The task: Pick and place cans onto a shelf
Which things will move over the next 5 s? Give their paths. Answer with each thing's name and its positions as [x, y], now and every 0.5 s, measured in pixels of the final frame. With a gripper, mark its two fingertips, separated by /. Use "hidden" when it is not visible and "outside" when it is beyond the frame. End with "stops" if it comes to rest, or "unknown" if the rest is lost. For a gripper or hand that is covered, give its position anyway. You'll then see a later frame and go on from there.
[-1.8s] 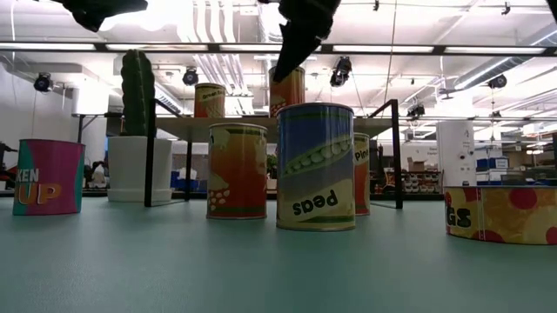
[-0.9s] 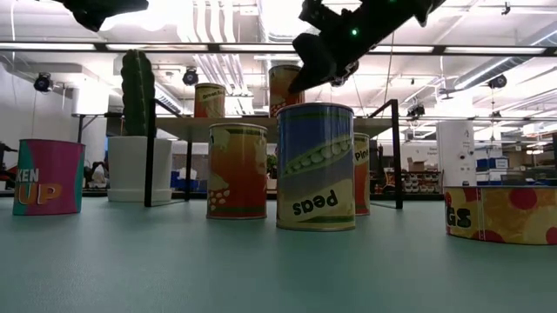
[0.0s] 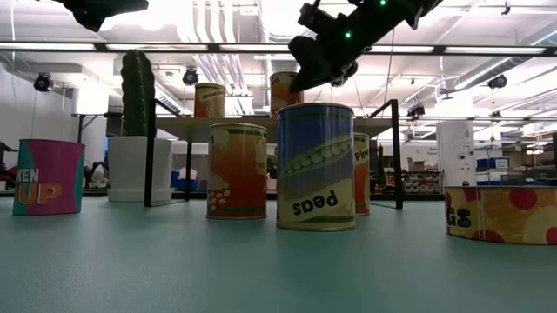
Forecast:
robot's right gripper: [290, 90]/[290, 90] [292, 94]/[292, 94] [294, 97]/[294, 97] [294, 100]/[294, 99] [296, 101]/[296, 101] [295, 101]/[295, 101] [289, 88]/[289, 88] [314, 76]/[314, 76] [325, 71]/[326, 76] [329, 65]/[328, 82] [351, 82]/[351, 101]

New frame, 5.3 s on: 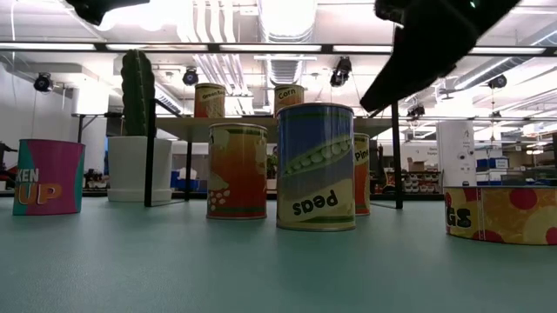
orange pineapple can: [344, 174] [344, 174] [344, 174] [344, 174] [344, 174] [341, 171] [337, 130] [334, 67] [332, 68] [339, 90] [339, 96]
robot's right gripper: [362, 104]/[365, 109] [368, 137]/[376, 141] [373, 159]/[382, 162] [353, 179]/[367, 177] [339, 178]/[358, 179] [340, 175]/[353, 176] [339, 132]/[351, 139] [326, 48]/[339, 61] [323, 74]/[345, 78] [328, 97]/[351, 98] [328, 99]/[353, 101]

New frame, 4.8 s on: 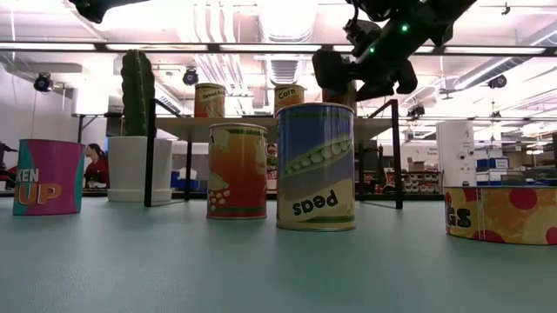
robot's right gripper: [328, 99]/[352, 100] [326, 96]/[354, 98] [330, 55]/[356, 66] [335, 52]/[347, 65] [342, 95]/[342, 95] [343, 100]/[344, 100] [331, 106]/[331, 107] [326, 108]/[327, 108] [327, 106]/[327, 106] [313, 68]/[313, 68] [324, 59]/[324, 59]

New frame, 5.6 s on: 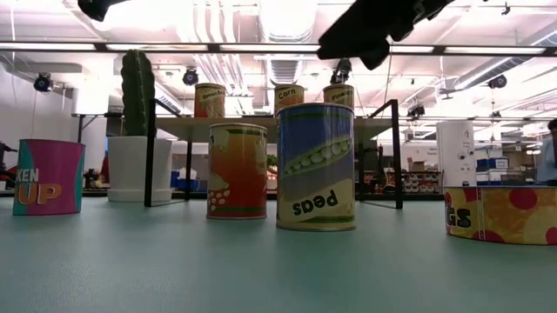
robot's right gripper: [321, 41]/[319, 50] [308, 36]/[299, 63] [328, 58]/[315, 87] [326, 64]/[315, 92] [326, 75]/[317, 101] [319, 73]/[311, 100] [301, 80]/[305, 103] [311, 76]/[309, 100] [329, 103]/[325, 124] [322, 121]/[319, 136] [324, 112]/[318, 125]

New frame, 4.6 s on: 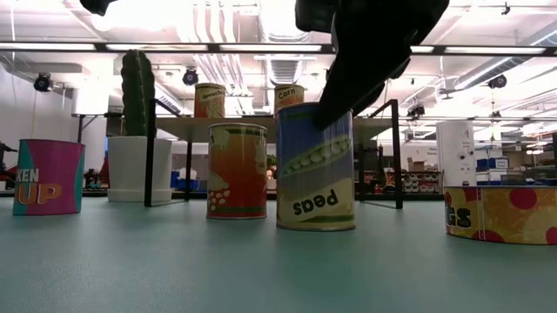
blue peas can: [315, 166] [307, 131] [259, 3] hidden hidden hidden hidden hidden hidden hidden [255, 0]
robot's right gripper: [321, 122]/[319, 136] [315, 87]/[311, 100] outside outside outside outside outside outside outside outside outside

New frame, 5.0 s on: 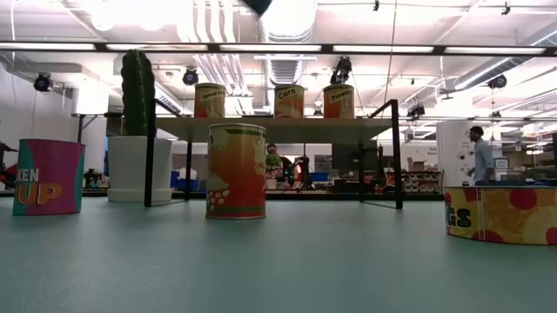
blue peas can: [255, 0] [247, 34] [238, 67] [235, 81] [236, 87] [237, 89] [239, 89] stops
robot's left gripper: outside [219, 29]/[230, 19] [221, 57]/[233, 48] [221, 69]/[232, 62] [222, 76]/[233, 69] [223, 77]/[234, 70] [226, 76]/[238, 69] [226, 80]/[237, 73] [225, 80]/[237, 74] [224, 77]/[235, 72] [219, 35]/[226, 30]

